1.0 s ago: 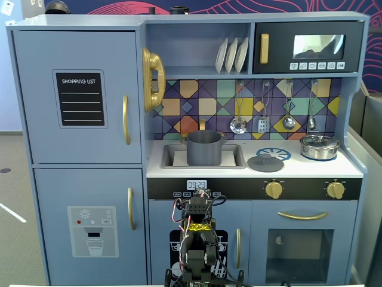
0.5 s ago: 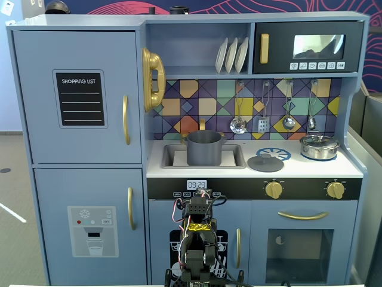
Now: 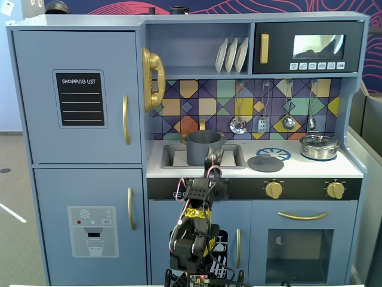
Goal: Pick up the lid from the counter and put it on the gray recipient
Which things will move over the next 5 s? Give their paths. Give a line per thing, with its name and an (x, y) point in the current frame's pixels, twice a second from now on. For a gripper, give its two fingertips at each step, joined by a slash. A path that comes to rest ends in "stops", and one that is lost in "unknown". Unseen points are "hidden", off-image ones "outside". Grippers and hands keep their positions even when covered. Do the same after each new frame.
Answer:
gray pot lid: (266, 163) (266, 163) (266, 163) (266, 163) (266, 163) (266, 163) (267, 163) (268, 162) (269, 152) (254, 132) (222, 128)
black robot gripper: (227, 181)/(218, 182) (249, 157)/(236, 160) (266, 159)/(253, 161) (269, 159)/(257, 161) (272, 159)/(261, 160) (273, 158)/(262, 158) (270, 157)/(264, 158) (270, 156)/(264, 156) (271, 148)/(264, 148) (257, 127)/(250, 127) (226, 123)/(218, 123)

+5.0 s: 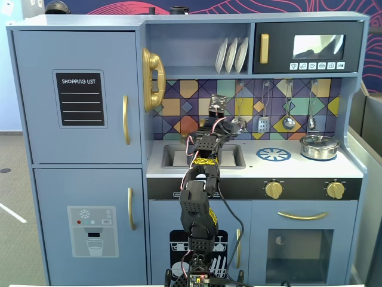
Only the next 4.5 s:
gray pot lid: (222, 128) (207, 131) (205, 133) stops
black robot gripper: (226, 123)/(218, 123) (210, 126)/(203, 126) (208, 128)/(201, 128) (209, 129)/(202, 129) (208, 130)/(201, 130) (214, 130)/(201, 130) (212, 155)/(199, 155) (208, 199)/(198, 199) (205, 212)/(199, 212) (205, 211)/(199, 211)

